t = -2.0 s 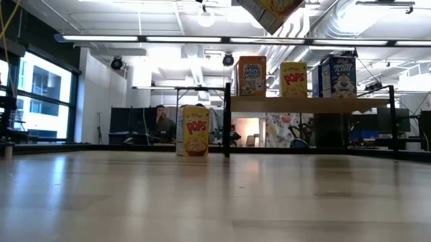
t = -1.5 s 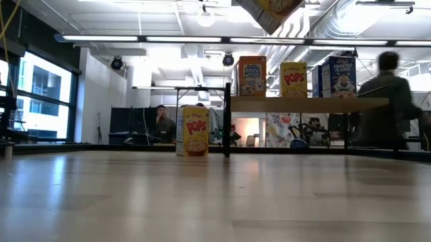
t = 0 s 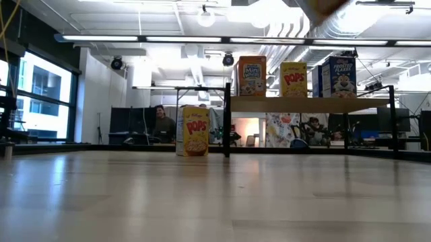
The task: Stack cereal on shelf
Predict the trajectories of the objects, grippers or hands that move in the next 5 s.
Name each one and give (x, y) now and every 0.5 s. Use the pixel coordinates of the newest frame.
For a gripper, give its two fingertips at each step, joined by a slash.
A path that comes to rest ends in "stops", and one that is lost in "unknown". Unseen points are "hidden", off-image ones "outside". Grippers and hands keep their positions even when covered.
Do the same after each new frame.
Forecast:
yellow Corn Pops cereal box: (322, 1) (317, 20) (309, 43) (302, 61) (298, 69) (297, 73) stops
robot's left gripper: outside (207, 24)/(216, 19) (200, 52)/(209, 48) (188, 55)/(197, 51) stops
robot's right gripper: outside (325, 5)/(323, 14) (310, 44)/(314, 48) (304, 54)/(310, 57) (297, 62)/(304, 64) (296, 65)/(303, 68) (298, 69)/(305, 71) (299, 70)/(310, 72) (300, 65)/(311, 69) (302, 52)/(313, 57) (305, 28)/(314, 34)

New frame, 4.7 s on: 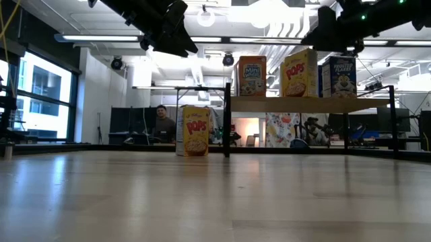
robot's right gripper: (301, 43)/(312, 48) (303, 22)/(311, 30) (296, 34)/(305, 46) (284, 57)/(296, 66) (285, 67)/(297, 74) (288, 73)/(301, 78) (295, 77)/(309, 82) (297, 79)/(311, 83) (296, 79)/(310, 83) (300, 61)/(311, 70) outside/(305, 2)

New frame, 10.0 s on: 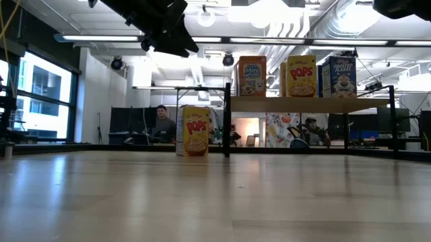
orange Mini-Wheats cereal box: hidden hidden (392, 45) (265, 16) (247, 9) (250, 21) (252, 32) (257, 48) (261, 60) (263, 65) (260, 71)
robot's right gripper: outside outside outside/(377, 10) outside outside outside (260, 22)/(258, 24) (255, 37)/(255, 39) (269, 49)/(268, 52) (266, 54)/(265, 55) (262, 59)/(261, 61)

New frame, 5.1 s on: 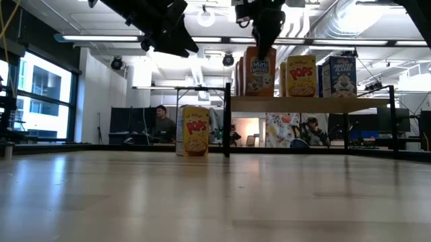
robot's left gripper: (190, 55)/(198, 51) (190, 55)/(198, 51) (190, 55)/(198, 51) (190, 55)/(198, 51) (190, 55)/(198, 51) (190, 55)/(198, 51) (192, 54)/(199, 50) (196, 17)/(190, 14) outside outside outside
robot's right gripper: (262, 60)/(260, 62) (258, 60)/(256, 61) (259, 60)/(256, 61) (263, 47)/(260, 49) (270, 19)/(266, 22) outside/(285, 3) outside outside outside outside outside

